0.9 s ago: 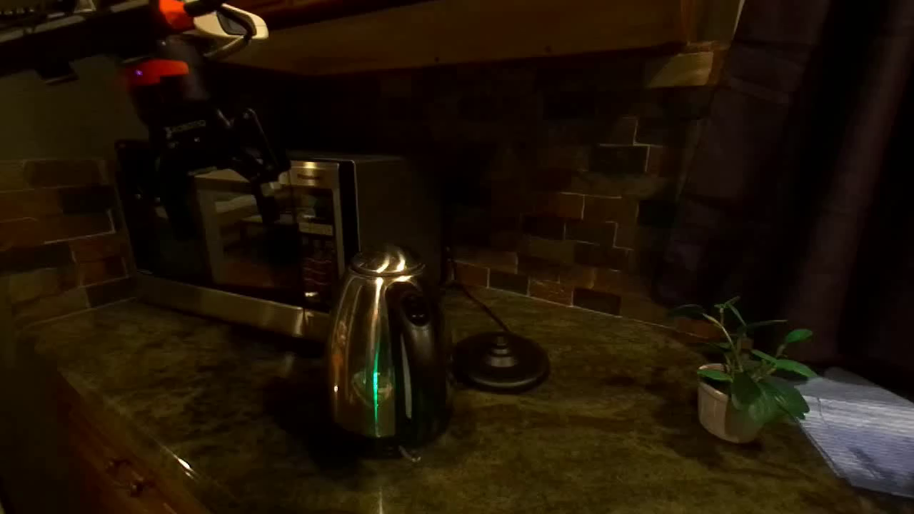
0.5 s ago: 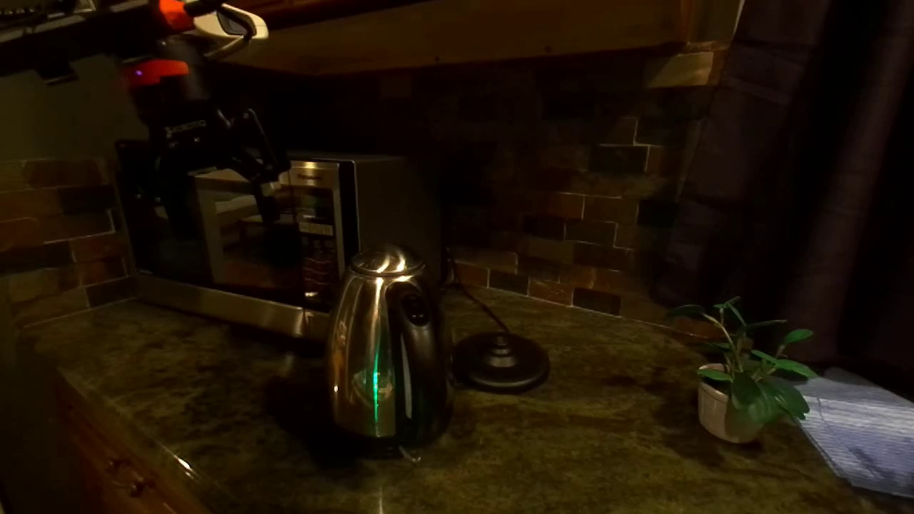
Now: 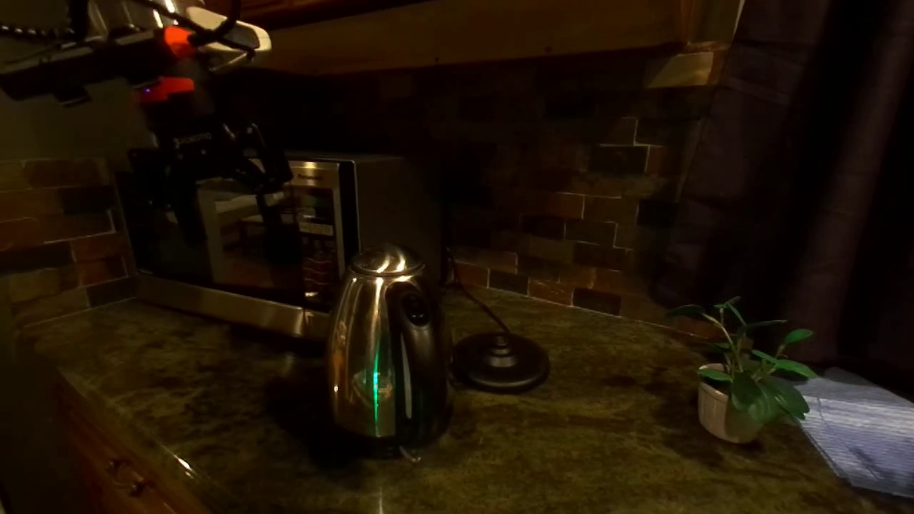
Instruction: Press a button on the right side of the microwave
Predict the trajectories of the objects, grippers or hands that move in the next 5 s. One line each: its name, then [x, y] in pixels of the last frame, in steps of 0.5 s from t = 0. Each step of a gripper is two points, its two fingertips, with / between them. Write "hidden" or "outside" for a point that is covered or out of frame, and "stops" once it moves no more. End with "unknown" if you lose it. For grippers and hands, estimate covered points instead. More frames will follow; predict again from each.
gripper: [275, 230]/[205, 243] [277, 276]/[232, 275] [273, 300]/[262, 298] [288, 315]/[288, 315] [302, 319]/[302, 319] [297, 315]/[297, 315] [304, 308]/[304, 308] [305, 310]/[304, 310] [305, 310]/[304, 310] [315, 306]/[314, 306] [315, 307]/[314, 307]

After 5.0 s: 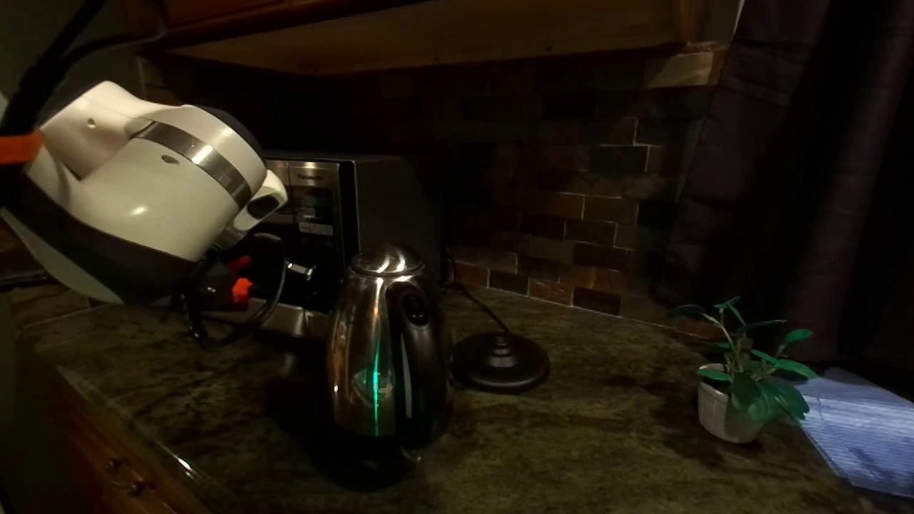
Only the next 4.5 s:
gripper: [315, 307]/[314, 307] [309, 321]/[309, 321] [308, 319]/[308, 319] [298, 309]/[298, 309] [305, 306]/[305, 306] [307, 308]/[306, 308] [309, 309]/[309, 309] [312, 307]/[312, 307] [300, 324]/[300, 324] [249, 319]/[243, 319]

